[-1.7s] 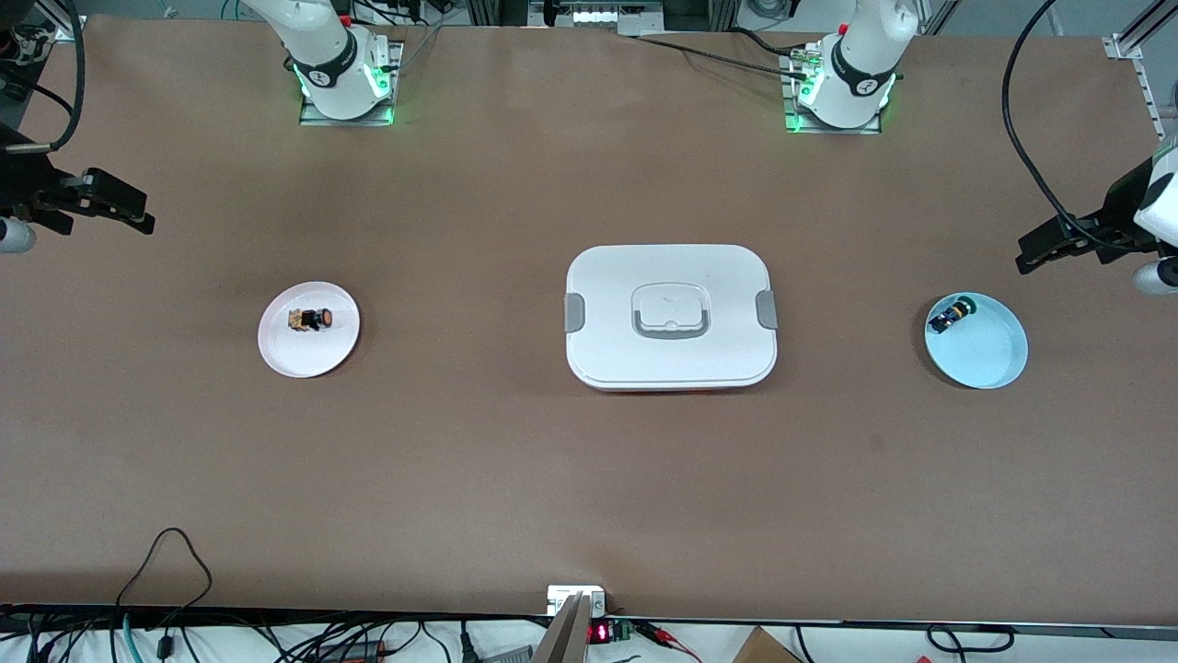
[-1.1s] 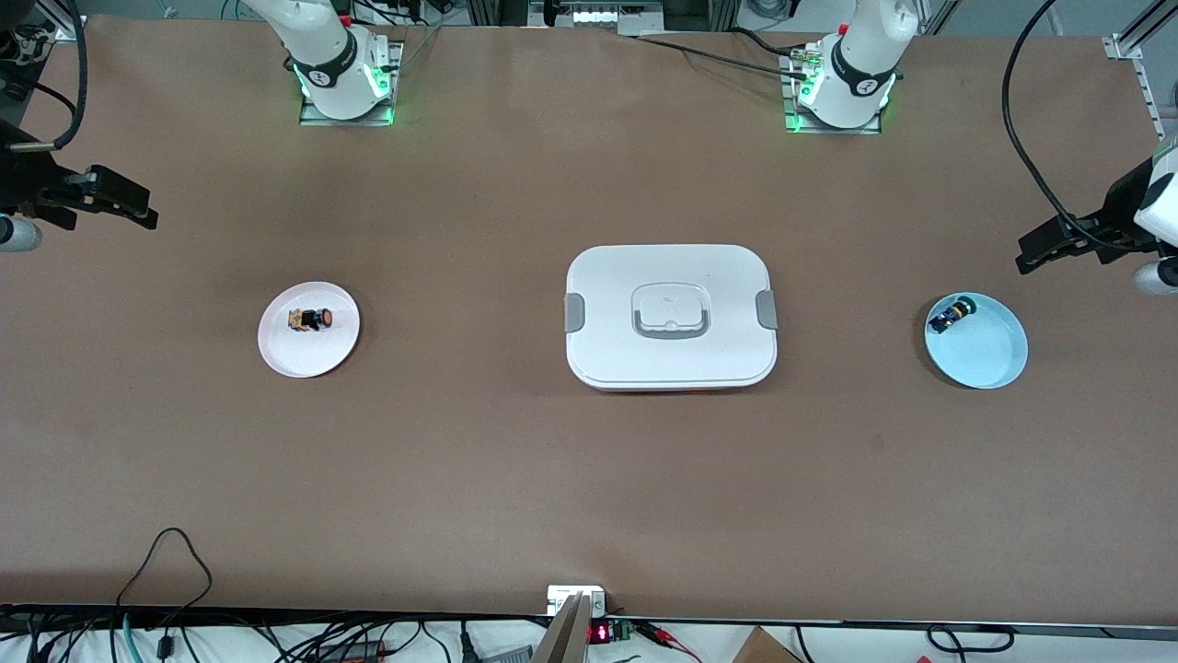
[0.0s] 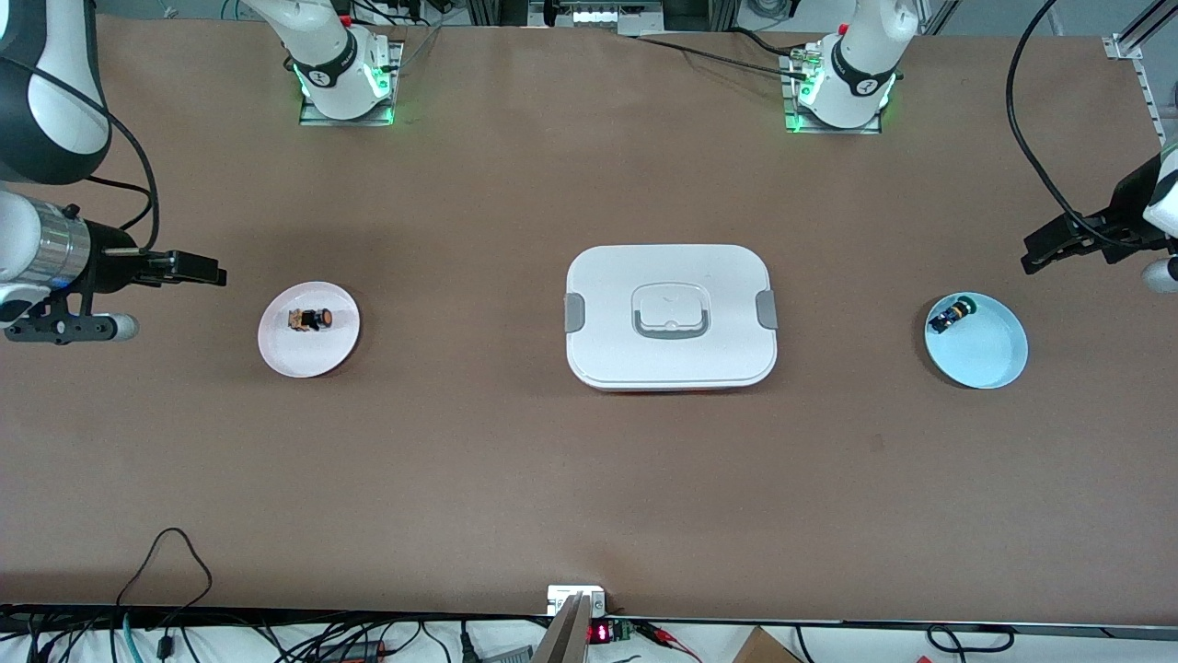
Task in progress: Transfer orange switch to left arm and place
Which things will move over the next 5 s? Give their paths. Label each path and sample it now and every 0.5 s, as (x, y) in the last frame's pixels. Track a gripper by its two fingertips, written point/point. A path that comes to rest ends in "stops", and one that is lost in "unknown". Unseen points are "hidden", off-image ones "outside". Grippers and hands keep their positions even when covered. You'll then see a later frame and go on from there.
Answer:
robot's left gripper: (1027, 267)/(1102, 259) (1028, 268)/(1103, 259) (1031, 268)/(1105, 258) (1036, 268)/(1111, 258) (1047, 268)/(1122, 257) (1083, 268)/(1160, 254) (1080, 271)/(1157, 257) stops
robot's right gripper: (162, 280)/(221, 279) (163, 286)/(225, 284) (158, 303)/(222, 301) (182, 328)/(244, 326) (215, 333)/(272, 331) (251, 329)/(301, 326) (262, 322)/(311, 319) (273, 317)/(321, 314) (279, 318)/(326, 314) stops

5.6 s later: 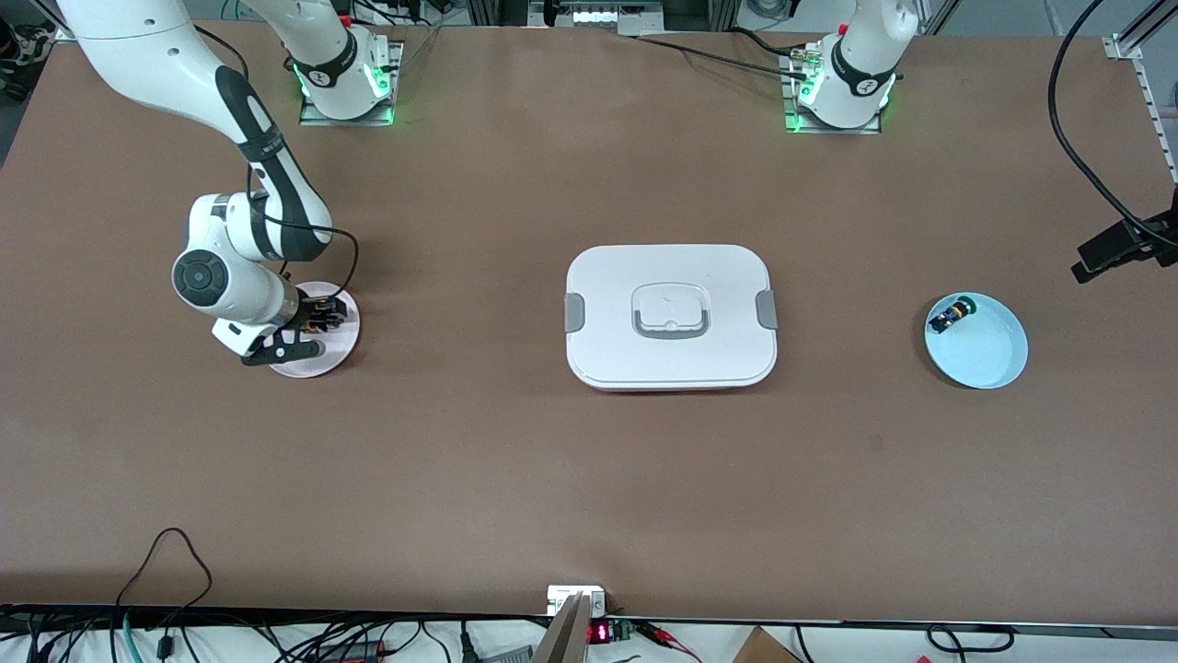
orange and black switch: (309, 319) (301, 320) (289, 324) (313, 313) (375, 276) (444, 245) (487, 241) (529, 242) (567, 243) stops
robot's left gripper: (1078, 276)/(1154, 262) (1077, 277)/(1153, 263) (1070, 280)/(1146, 266) (1049, 284)/(1126, 276) (1019, 280)/(1096, 277) (978, 255)/(1022, 257) (883, 233)/(904, 242) (723, 244)/(734, 242) (599, 246)/(614, 239) (580, 248)/(592, 238) (565, 248)/(575, 241)
robot's right gripper: (301, 324)/(336, 319) (291, 331)/(328, 324) (263, 335)/(303, 325) (297, 335)/(337, 315) (362, 297)/(397, 264) (445, 273)/(463, 226) (498, 264)/(499, 211) (543, 272)/(539, 220) (587, 268)/(582, 215) stops

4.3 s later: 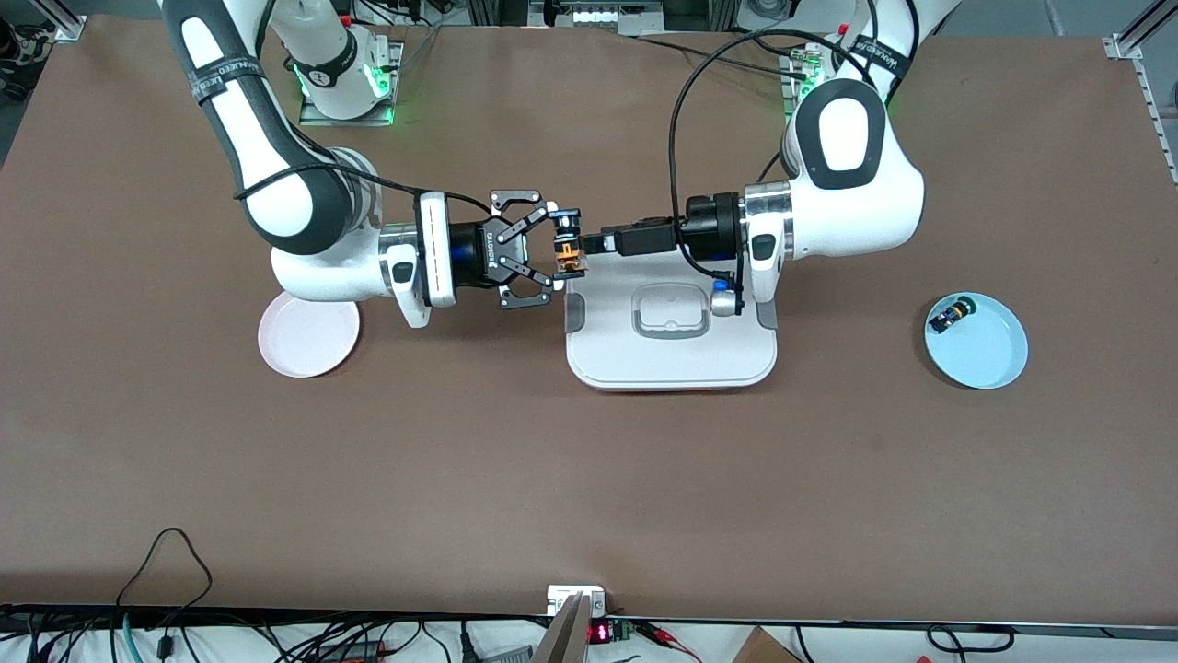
orange and black switch: (569, 243) (569, 243) (569, 243) (575, 244) (628, 252) (772, 269) (916, 286) (983, 309) (998, 331) (999, 340) (996, 343)
robot's left gripper: (585, 245)/(600, 237) (568, 246)/(581, 237) (557, 247)/(567, 241) (557, 247)/(564, 243) (600, 256)/(609, 255) (772, 278)/(787, 277) (925, 279)/(946, 276) (967, 309)/(988, 305) (988, 335)/(1008, 331) (984, 341)/(1004, 338) (986, 348)/(1026, 344)
robot's right gripper: (586, 269)/(581, 215) (586, 269)/(582, 215) (588, 268)/(583, 214) (588, 268)/(583, 214) (583, 276)/(576, 205) (583, 274)/(576, 202) (554, 261)/(547, 183) (476, 289)/(483, 232) (411, 259)/(433, 222) (349, 243)/(391, 223) (239, 256)/(300, 245)

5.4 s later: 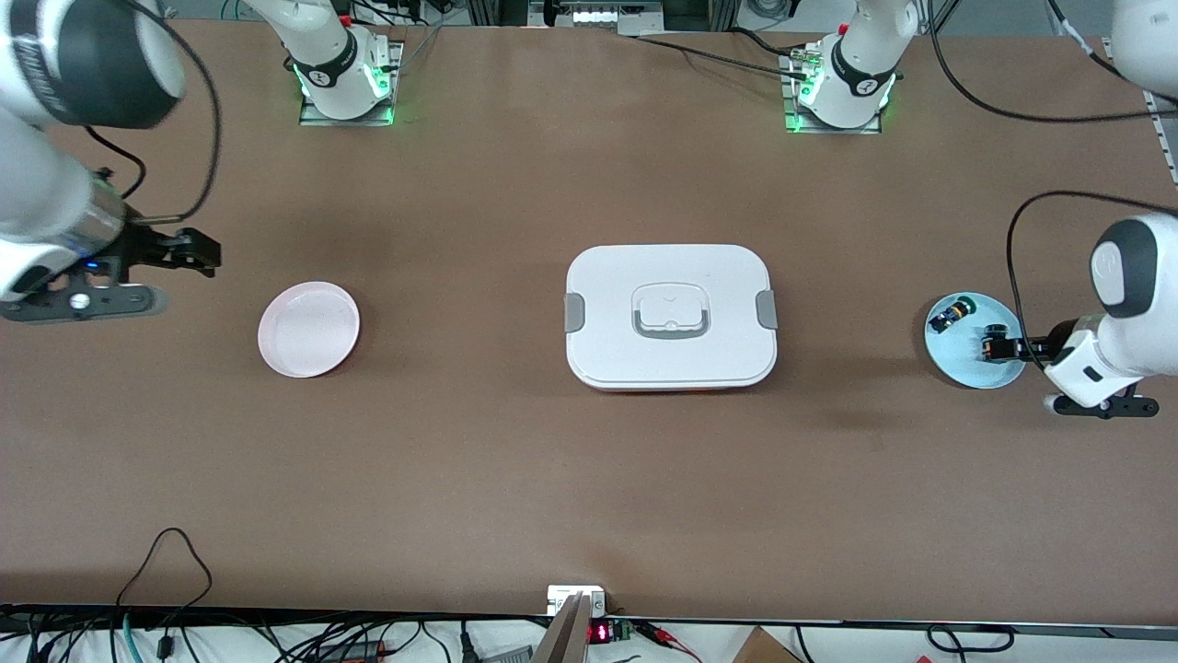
robot's left gripper: (993, 353)/(1052, 354) (956, 292)/(1027, 303) (959, 252)/(1030, 258) stops
robot's right gripper: (131, 275)/(208, 270) (108, 270)/(180, 272) (116, 248)/(186, 249) (110, 230)/(181, 231) (105, 230)/(177, 231) (118, 231)/(191, 230) (133, 231)/(204, 229) (138, 231)/(209, 228) (137, 231)/(209, 228) (135, 231)/(207, 228) (115, 220)/(190, 217)

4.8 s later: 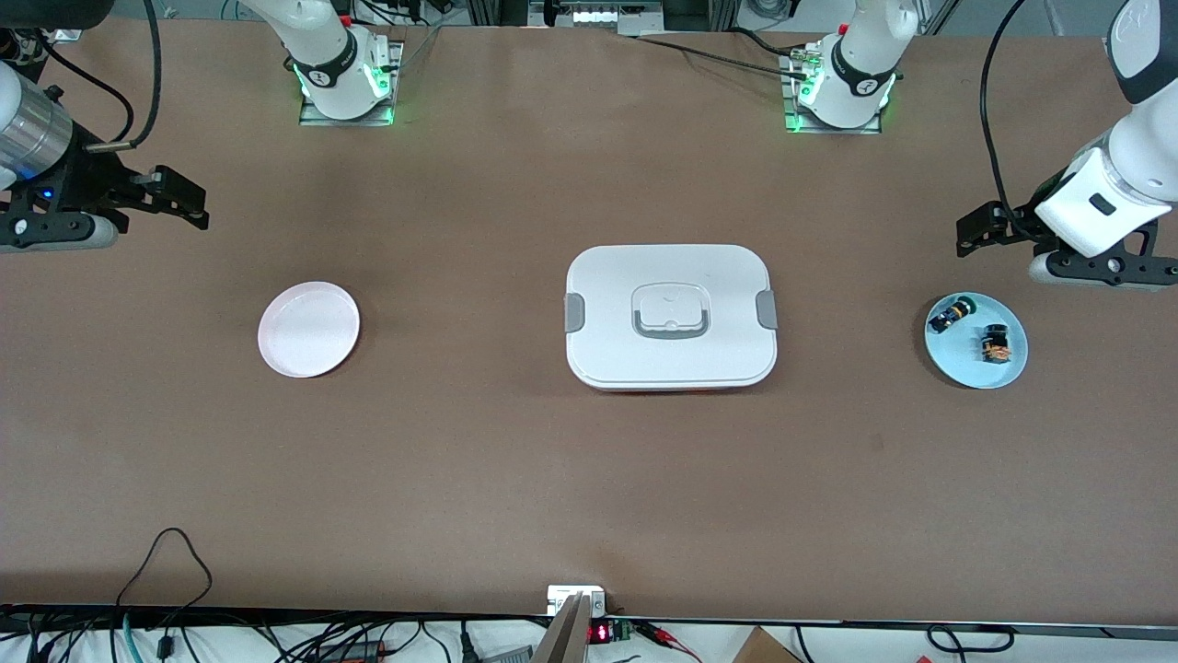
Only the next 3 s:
robot's right gripper: (127, 226)/(201, 222) (103, 216)/(181, 213) (105, 217)/(182, 214) (104, 217)/(181, 214) (108, 224)/(184, 222) (114, 240)/(189, 238) (134, 262)/(206, 260)

